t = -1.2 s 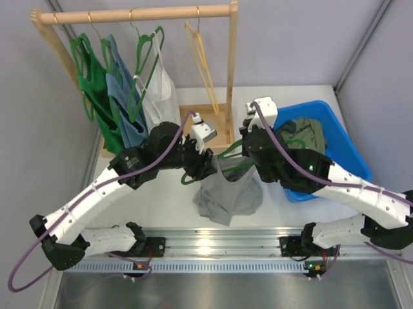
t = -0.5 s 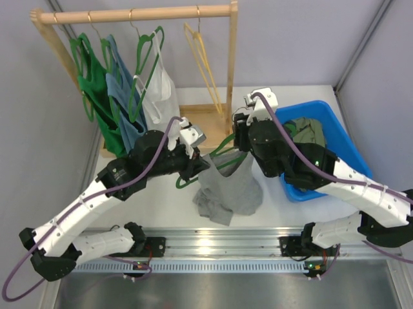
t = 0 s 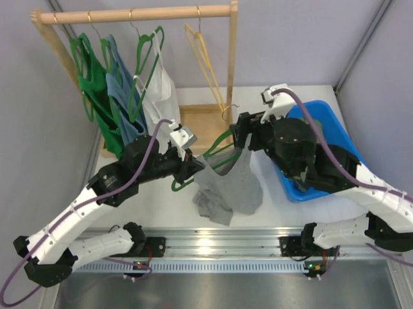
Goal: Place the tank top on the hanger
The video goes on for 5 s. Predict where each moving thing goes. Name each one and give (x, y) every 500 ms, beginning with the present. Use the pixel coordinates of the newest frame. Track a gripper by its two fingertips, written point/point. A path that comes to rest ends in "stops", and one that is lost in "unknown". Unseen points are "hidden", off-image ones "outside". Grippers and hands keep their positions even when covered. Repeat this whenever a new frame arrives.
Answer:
grey tank top: (228, 185) (222, 181) (204, 164) (182, 149) (171, 150) (176, 151) (183, 148) (184, 141) (183, 139) stops
green plastic hanger: (227, 151) (216, 154) (191, 128) (162, 104) (148, 104) (154, 98) (164, 86) (166, 72) (166, 66) (169, 66) (169, 66)
robot's left gripper: (203, 165)/(204, 165) (190, 176)/(191, 177) (162, 150)/(163, 151) (130, 131)/(132, 132) (131, 133)/(133, 134) (142, 123)/(144, 123) (160, 105)/(161, 106) (157, 89)/(158, 89) (160, 84)/(161, 83) (157, 88)/(168, 88) (145, 96)/(158, 96)
robot's right gripper: (231, 125)/(255, 118) (261, 112)/(285, 108) (259, 111)/(285, 107) (257, 107)/(283, 104) (255, 108)/(282, 104) (255, 114)/(282, 109) (252, 124)/(277, 118) (255, 129)/(280, 123) (254, 132)/(279, 125) (253, 135)/(278, 128) (250, 141)/(276, 134)

